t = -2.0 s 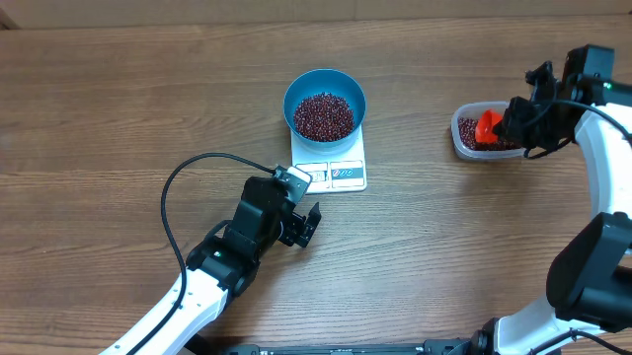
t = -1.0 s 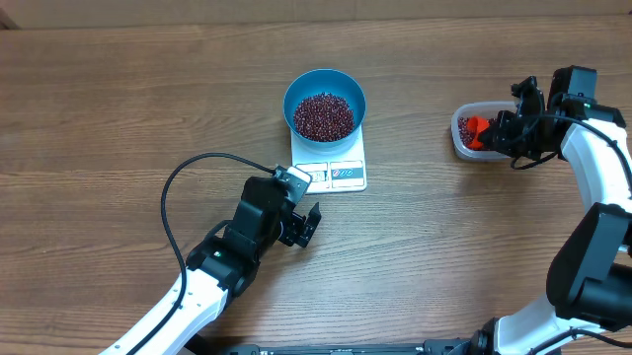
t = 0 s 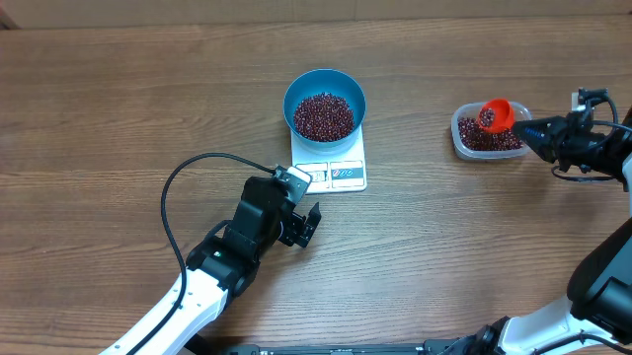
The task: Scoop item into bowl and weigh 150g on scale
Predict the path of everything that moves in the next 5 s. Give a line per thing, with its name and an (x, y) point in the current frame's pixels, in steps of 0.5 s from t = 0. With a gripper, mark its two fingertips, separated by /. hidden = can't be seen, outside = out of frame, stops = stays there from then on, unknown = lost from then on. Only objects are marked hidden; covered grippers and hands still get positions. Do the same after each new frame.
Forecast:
red scoop with blue handle: (503, 118) (450, 98) (386, 86) (358, 91) (352, 90) (347, 94) (344, 94) (346, 92) stops
robot's right gripper: (513, 128)/(513, 128) (465, 113)/(465, 113) (393, 95)/(393, 95) (366, 95)/(366, 95) (358, 99)/(358, 99) (352, 103)/(352, 103) (349, 105)/(349, 105) (350, 104)/(350, 104) stops

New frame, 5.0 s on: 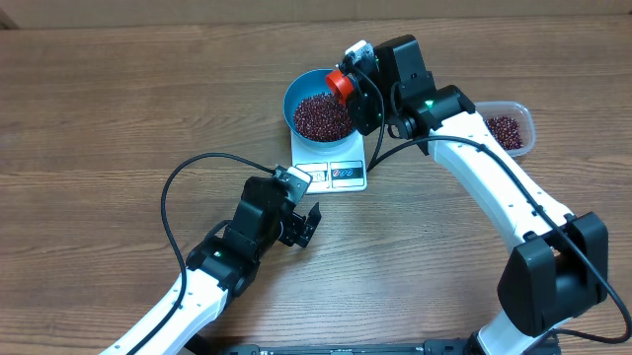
red scoop with blue handle: (346, 88) (346, 89) (345, 89) (344, 90) (353, 82) (368, 65) (366, 60) (380, 68) (495, 84) (501, 128) (501, 131)
robot's right gripper: (352, 100)/(352, 100) (352, 100)/(352, 100) (352, 100)/(352, 100) (352, 100)/(352, 100) (352, 98)/(353, 98) (388, 69)/(388, 69) (357, 82)/(357, 82) (380, 79)/(380, 79) (495, 98)/(495, 98) (501, 133)/(501, 133) (503, 134)/(503, 134)

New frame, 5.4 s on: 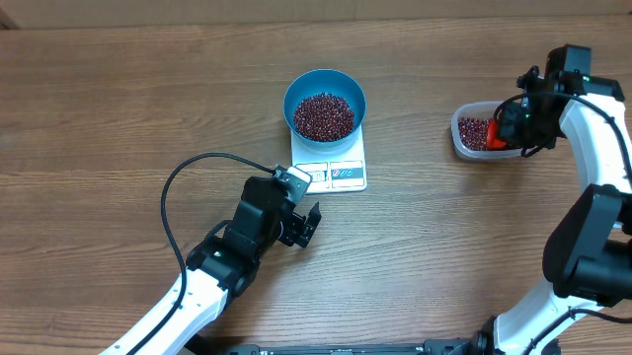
red scoop with blue handle: (502, 133) (498, 130) (495, 126) (474, 116) (427, 94) (392, 85) (364, 83) (340, 84) (334, 88) (362, 78) (455, 64)
robot's right gripper: (501, 137)/(501, 137) (501, 136)/(501, 136) (499, 134)/(499, 134) (503, 122)/(503, 122) (452, 99)/(452, 99) (389, 91)/(389, 91) (360, 91)/(360, 91) (345, 97)/(345, 97) (340, 98)/(340, 98) (366, 79)/(366, 79) (466, 82)/(466, 82)

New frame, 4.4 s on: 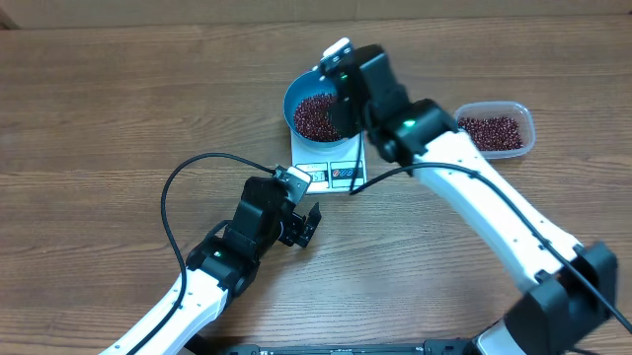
red scoop with blue handle: (342, 84) (443, 56) (501, 95) (495, 119) (491, 140) (495, 142) stops
robot's right gripper: (351, 88)/(351, 88) (446, 73)/(446, 73) (498, 102)/(498, 102) (482, 121)/(482, 121) (467, 116)/(498, 149) (484, 128)/(517, 163) (499, 148)/(540, 181) (541, 150)/(593, 189) (553, 205)/(611, 245) (561, 187)/(620, 226) (536, 144)/(595, 164)

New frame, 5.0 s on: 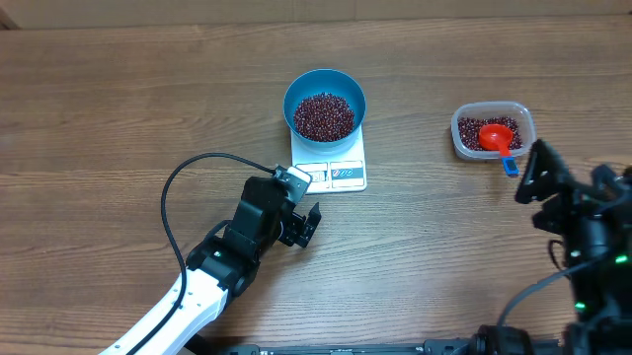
robot's left gripper: (273, 182)/(316, 206) (273, 182)/(315, 207) (273, 182)/(315, 207) (273, 182)/(315, 207) (273, 182)/(315, 207) (270, 181)/(313, 205) (191, 153)/(247, 166) (169, 186)/(226, 193) (177, 202)/(232, 210) stops
robot's right gripper: (536, 144)/(595, 164) (484, 176)/(533, 182) (473, 188)/(520, 194) (469, 193)/(515, 199) stops

